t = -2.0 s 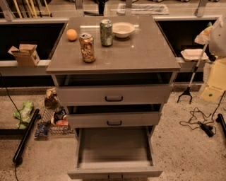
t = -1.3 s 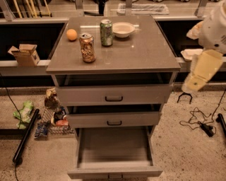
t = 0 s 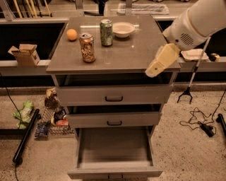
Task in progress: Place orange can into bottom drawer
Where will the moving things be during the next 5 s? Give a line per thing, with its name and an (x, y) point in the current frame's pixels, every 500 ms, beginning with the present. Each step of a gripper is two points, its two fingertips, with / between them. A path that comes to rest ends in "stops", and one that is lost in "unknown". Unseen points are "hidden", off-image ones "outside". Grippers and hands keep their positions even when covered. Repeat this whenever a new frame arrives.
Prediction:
orange can: (88, 48) (88, 48) (88, 48) (88, 48) (88, 48) (88, 48) (88, 48) (88, 48) (88, 48) (90, 46) (92, 44)
robot gripper: (148, 75)/(163, 33) (134, 72)/(150, 34) (120, 70)/(138, 35) (108, 67)/(127, 35) (103, 63)/(120, 35) (97, 60)/(113, 34) (88, 58)/(102, 35) (82, 57)/(96, 36) (79, 53)/(91, 38) (83, 48)/(88, 40) (86, 46)/(91, 39)

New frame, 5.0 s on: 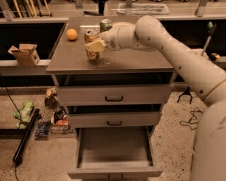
orange can: (92, 44) (100, 48) (108, 51) (114, 58) (117, 74) (118, 91) (117, 102) (116, 112) (115, 124) (114, 132) (114, 133)
robot gripper: (86, 46)/(91, 39) (94, 50)/(100, 41) (102, 55)/(108, 44) (108, 63)/(114, 51) (110, 78)/(116, 65) (112, 96)/(117, 83) (111, 106)/(117, 94) (110, 116)/(115, 104) (110, 129)/(114, 117) (109, 136)/(113, 124) (109, 138)/(113, 126)

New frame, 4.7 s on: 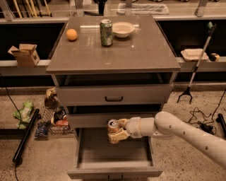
orange can: (113, 132) (114, 134) (114, 136) (114, 138) (114, 140) (114, 142) (113, 144) (113, 147) (112, 148) (112, 149) (112, 150)
robot gripper: (109, 136)/(113, 124) (110, 139)/(113, 127) (110, 141)/(113, 130) (110, 142)/(113, 131) (110, 144)/(113, 133) (110, 146)/(112, 137) (109, 149)/(112, 138) (109, 151)/(111, 141) (108, 153)/(110, 142) (109, 154)/(110, 144) (109, 155)/(111, 145)

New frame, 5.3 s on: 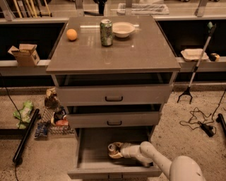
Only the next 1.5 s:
robot gripper: (109, 155)/(111, 145) (111, 155)/(114, 142) (113, 159)/(119, 136) (120, 156)/(126, 132)

